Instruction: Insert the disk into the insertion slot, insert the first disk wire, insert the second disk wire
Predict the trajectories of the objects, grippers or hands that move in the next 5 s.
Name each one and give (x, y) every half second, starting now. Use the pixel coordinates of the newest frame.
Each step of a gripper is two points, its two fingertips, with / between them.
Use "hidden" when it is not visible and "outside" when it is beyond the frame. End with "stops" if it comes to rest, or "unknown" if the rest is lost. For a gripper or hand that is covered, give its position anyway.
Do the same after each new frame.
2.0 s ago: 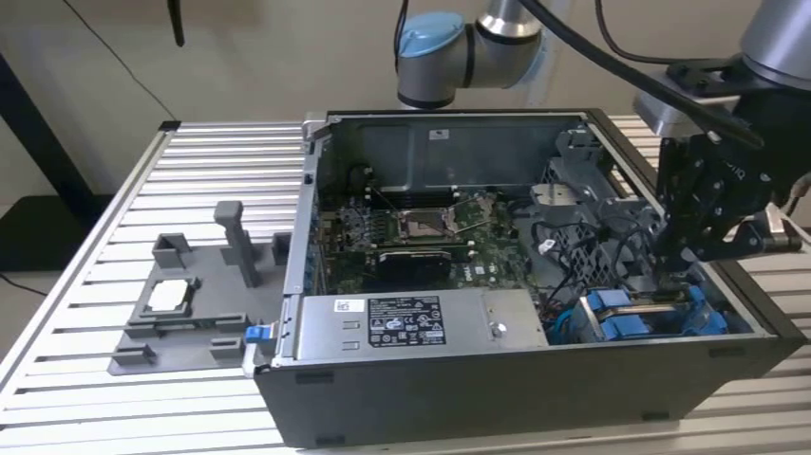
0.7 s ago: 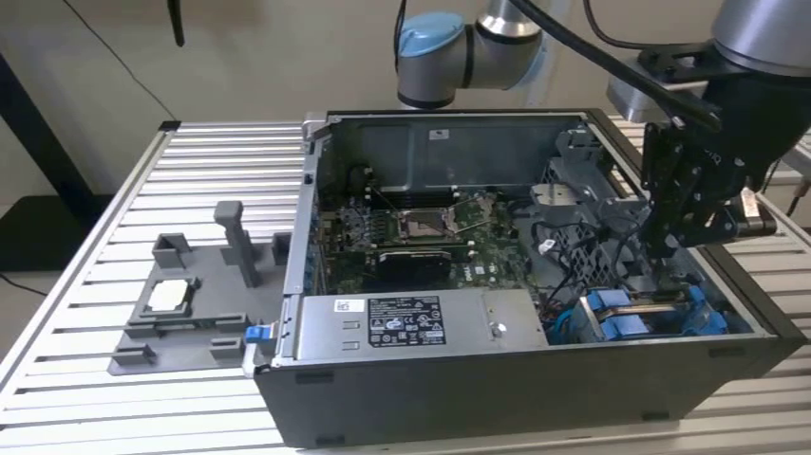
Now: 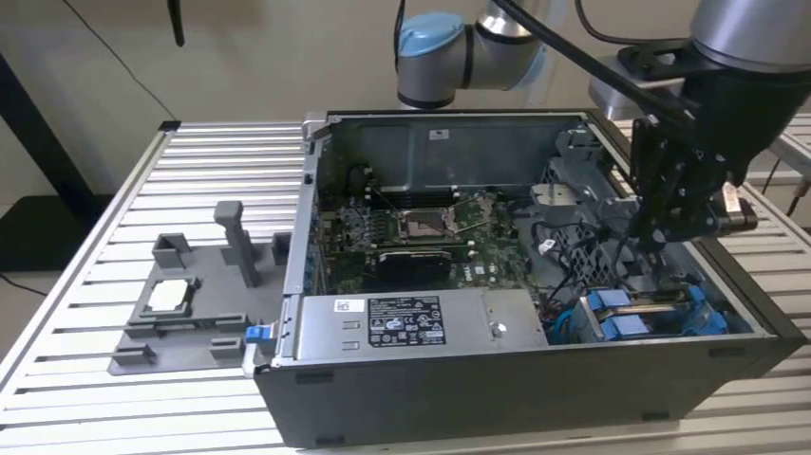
gripper: (638, 235)/(646, 248) (628, 230)/(635, 244) (620, 226)/(627, 239) (613, 222)/(620, 235) (605, 218)/(611, 231) (604, 220)/(611, 233) (603, 223)/(610, 236) (597, 224)/(605, 237) (592, 227)/(600, 239) (589, 228)/(597, 240) (585, 228)/(594, 240)

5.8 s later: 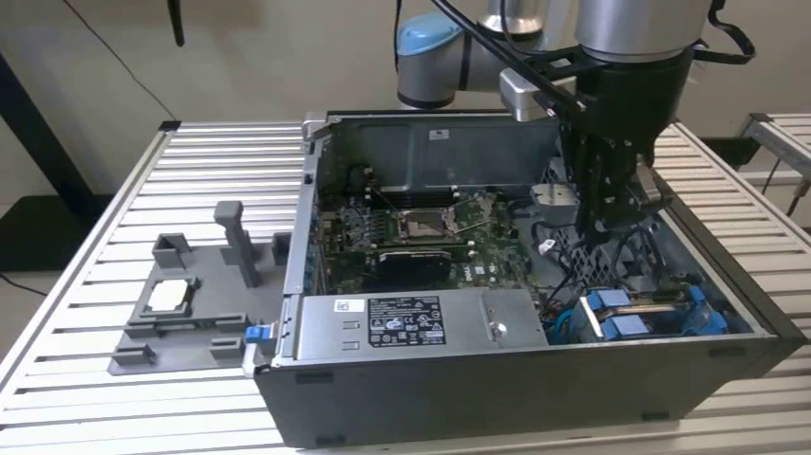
black disk cable with white tag: (563, 250) (565, 250) (567, 249) (567, 249) (569, 250) (572, 251) (575, 252) (578, 253) (581, 255) stops
gripper: (585, 229)/(594, 241) (588, 233)/(592, 238) (588, 234)/(591, 238) (590, 234)/(593, 238) (595, 236)/(598, 240) (600, 239)/(603, 243) (605, 243)/(609, 247) (611, 247)/(615, 251) (617, 251)/(620, 256) (622, 255)/(626, 260) (628, 260)/(632, 265)

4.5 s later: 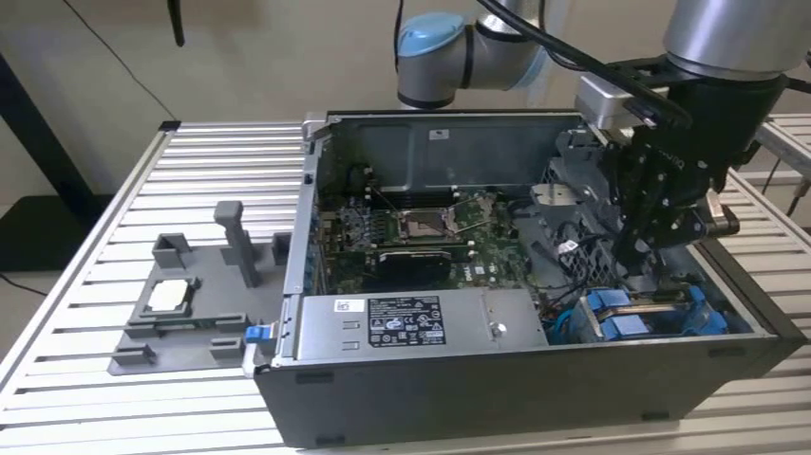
gripper: (622, 255)/(626, 260) (628, 260)/(632, 265) (632, 264)/(636, 269) (635, 267)/(639, 272) (633, 268)/(636, 273) (632, 269)/(635, 273) (635, 271)/(638, 276) (637, 273)/(641, 278) stops

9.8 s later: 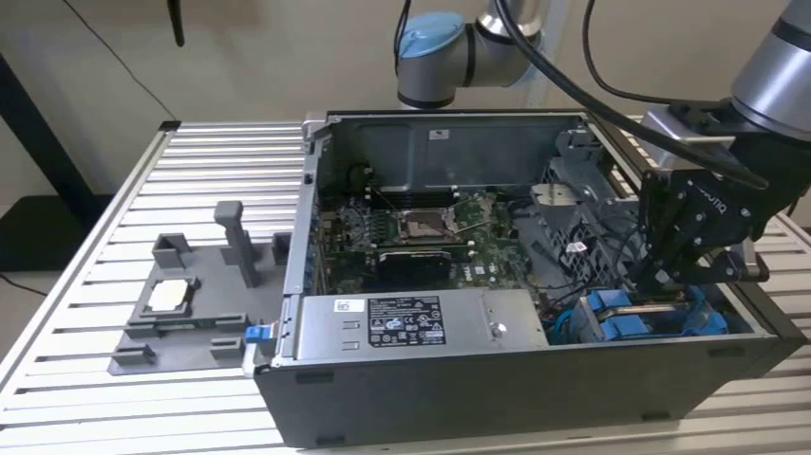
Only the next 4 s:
gripper: (639, 282)/(642, 287) (638, 283)/(642, 288) (637, 284)/(641, 290) (636, 286)/(640, 291) (636, 286)/(639, 291) (636, 286)/(639, 291) (634, 283)/(642, 295) (640, 275)/(648, 286) (649, 261)/(657, 273)

